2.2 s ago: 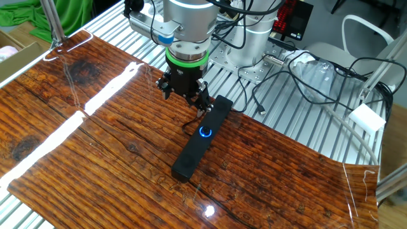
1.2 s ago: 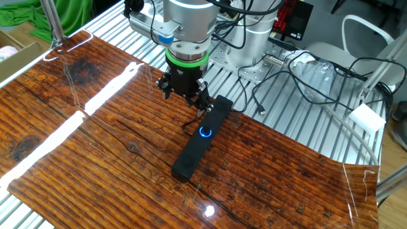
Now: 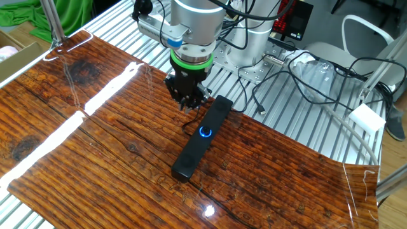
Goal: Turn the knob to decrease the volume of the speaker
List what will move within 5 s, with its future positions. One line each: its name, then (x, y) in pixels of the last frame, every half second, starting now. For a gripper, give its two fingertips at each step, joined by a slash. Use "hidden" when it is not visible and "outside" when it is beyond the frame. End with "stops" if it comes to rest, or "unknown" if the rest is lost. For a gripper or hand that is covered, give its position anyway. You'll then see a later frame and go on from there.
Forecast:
black two-finger robot gripper: (181, 109)/(188, 113) (184, 110)/(187, 111) (187, 107)/(190, 108) (193, 105)/(196, 107) (202, 107)/(205, 108) (208, 112)/(210, 113) (209, 114)/(211, 116) stops

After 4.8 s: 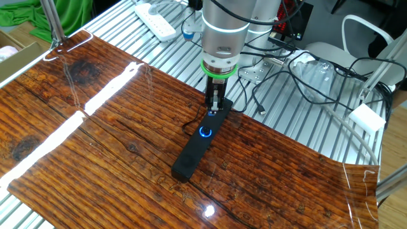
black two-finger robot gripper: (211, 114)/(212, 116) (212, 114)/(211, 116) (212, 114)/(211, 116) (213, 115)/(211, 117) (214, 115)/(212, 118) (214, 117)/(212, 119) (214, 117)/(212, 119) (214, 119)/(212, 121) (213, 121)/(211, 124) (213, 123)/(208, 126) (212, 125)/(205, 129)

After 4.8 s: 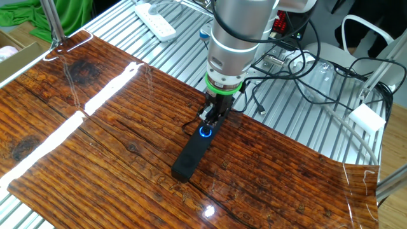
black two-finger robot gripper: (212, 124)/(207, 127) (212, 127)/(204, 131) (212, 127)/(203, 131) (212, 127)/(203, 132) (211, 128)/(202, 132) stops

